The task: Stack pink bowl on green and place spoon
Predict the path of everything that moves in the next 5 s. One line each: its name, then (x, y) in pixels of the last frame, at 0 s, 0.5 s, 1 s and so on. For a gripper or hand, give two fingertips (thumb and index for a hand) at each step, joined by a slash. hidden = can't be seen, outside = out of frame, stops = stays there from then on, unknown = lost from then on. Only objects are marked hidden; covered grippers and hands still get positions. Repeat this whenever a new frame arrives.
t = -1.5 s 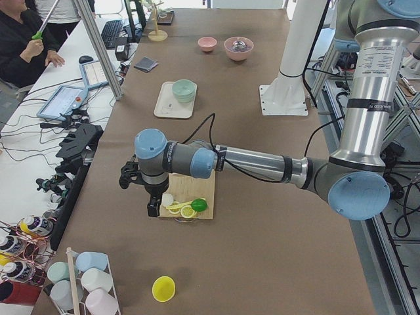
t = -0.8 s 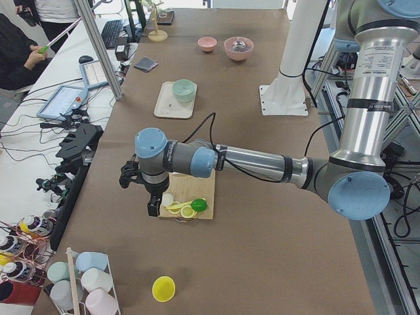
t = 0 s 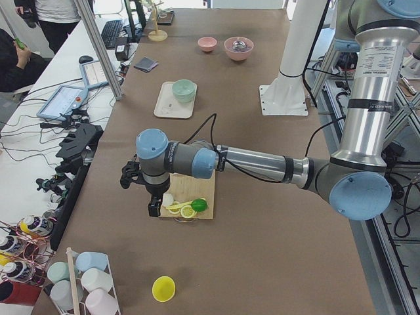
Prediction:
hand on the right: outside outside outside (19, 45)/(26, 55) (21, 48)/(27, 57) (22, 51)/(28, 59) stops
robot's left gripper: (157, 214)/(164, 192) (157, 213)/(164, 191) (157, 213)/(164, 191) (158, 214)/(164, 192) (158, 214)/(164, 192) (140, 178)/(151, 160) (138, 145)/(148, 129) (138, 142)/(148, 127) (138, 142)/(146, 126) stops
robot's right gripper: (205, 7)/(206, 3) (205, 7)/(206, 3) (205, 7)/(206, 3) (205, 7)/(206, 3) (205, 7)/(206, 3) (205, 7)/(205, 3) (199, 7)/(199, 3) (195, 21)/(194, 17) (199, 34)/(198, 30) (206, 40)/(205, 37) (207, 41)/(207, 41)

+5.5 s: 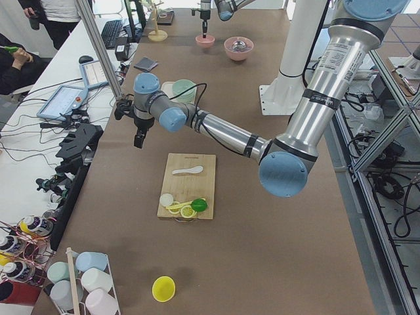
small pink bowl: (205, 41) (191, 33) (181, 29) (180, 30) (179, 31) (178, 34) (177, 39) (177, 45) (177, 53) (179, 64) (182, 74)
white spoon: (188, 171) (188, 171) (188, 171) (188, 171) (188, 171) (187, 168) (185, 161) (182, 154) (179, 146) (178, 139) (178, 140)
robot's left gripper: (142, 150)/(148, 134) (158, 165)/(162, 149) (175, 176)/(176, 160) (181, 177)/(182, 163) (183, 176)/(184, 165) (183, 176)/(184, 167) (182, 173)/(183, 170) (178, 161)/(179, 158) (174, 145)/(174, 142) stops
robot's right gripper: (201, 36)/(201, 36) (188, 29)/(188, 29) (180, 26)/(180, 26) (179, 28)/(179, 28) (179, 30)/(179, 30) (179, 32)/(179, 32) (179, 35)/(179, 35) (179, 40)/(179, 40) (178, 54)/(178, 54) (181, 65)/(181, 65) (184, 71)/(184, 71)

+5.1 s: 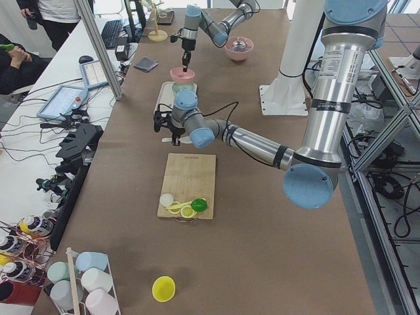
small pink bowl: (182, 75) (183, 78) (184, 81) (184, 85) stops
white spoon: (178, 140) (178, 143) (177, 146) (177, 144) (177, 125) (178, 106) (178, 86) (178, 88) stops
robot's left gripper: (173, 142)/(173, 139) (173, 144)/(173, 141) (172, 148)/(172, 145) (172, 145)/(172, 142) (169, 115)/(169, 112) (173, 88)/(172, 86) (173, 84)/(172, 81) (174, 87)/(171, 74) (169, 92)/(171, 79) (162, 100)/(167, 87) (154, 133)/(159, 118)
robot's right gripper: (184, 72)/(185, 72) (186, 75)/(186, 75) (187, 77)/(187, 77) (185, 78)/(187, 75) (180, 68)/(184, 64) (177, 53)/(179, 49) (178, 43)/(178, 39) (177, 39)/(177, 35) (179, 30)/(178, 26) (187, 18)/(185, 14) (195, 13)/(194, 9)

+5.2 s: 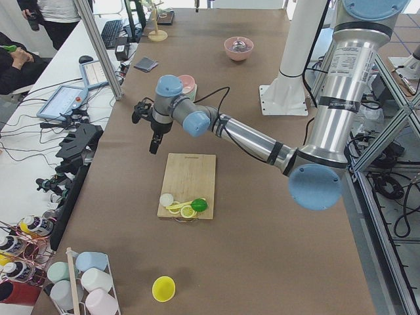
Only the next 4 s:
robot's left gripper: (153, 153)/(160, 137) (151, 191)/(159, 172) (159, 201)/(165, 181) (173, 209)/(177, 187) (182, 222)/(185, 199) stops
robot's right gripper: (197, 13)/(196, 8) (196, 9)/(195, 4) (201, 4)/outside stops

